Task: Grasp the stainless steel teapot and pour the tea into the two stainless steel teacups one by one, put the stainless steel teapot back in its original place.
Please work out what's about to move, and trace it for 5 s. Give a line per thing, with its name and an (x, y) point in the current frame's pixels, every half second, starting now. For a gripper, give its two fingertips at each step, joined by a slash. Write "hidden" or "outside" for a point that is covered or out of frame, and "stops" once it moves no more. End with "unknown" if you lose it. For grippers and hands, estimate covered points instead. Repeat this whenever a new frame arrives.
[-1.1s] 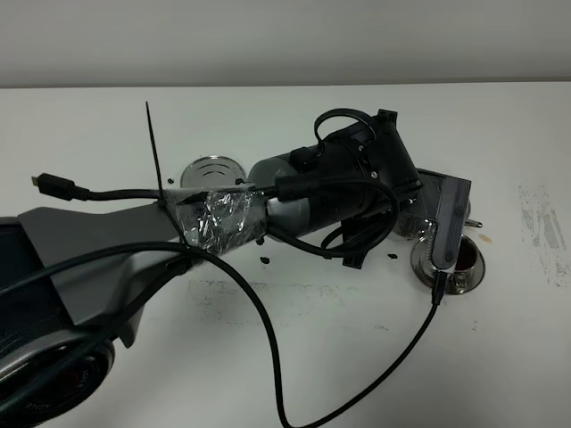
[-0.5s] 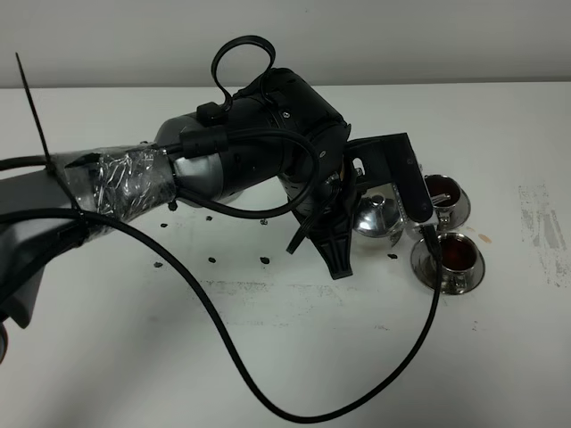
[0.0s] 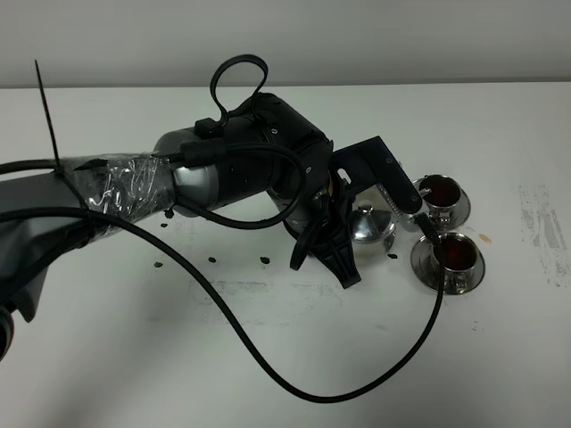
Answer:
stainless steel teapot: (366, 228) (362, 257) (315, 192) (228, 130) (201, 146) (205, 152) (210, 158) stops
black robot gripper: (317, 234)/(321, 243) (314, 265)/(319, 274) (270, 203)/(277, 211) (194, 146)/(203, 151) (174, 167)/(184, 170) (179, 172)/(189, 175) (184, 177)/(194, 180) stops

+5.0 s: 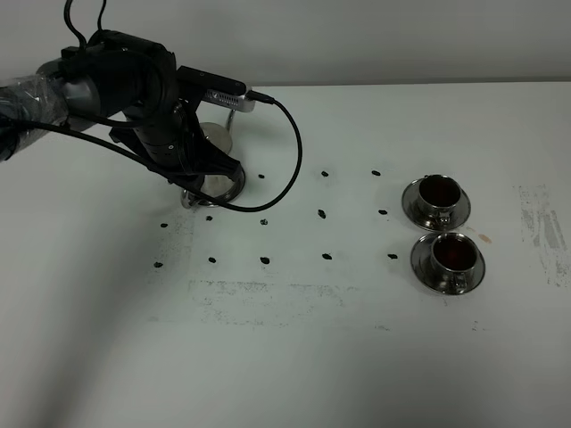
black robot gripper: (185, 180)/(194, 184) (184, 180)/(196, 185) (176, 181)/(208, 189) (147, 153)/(199, 165) (73, 82)/(148, 98) outside outside outside outside outside outside

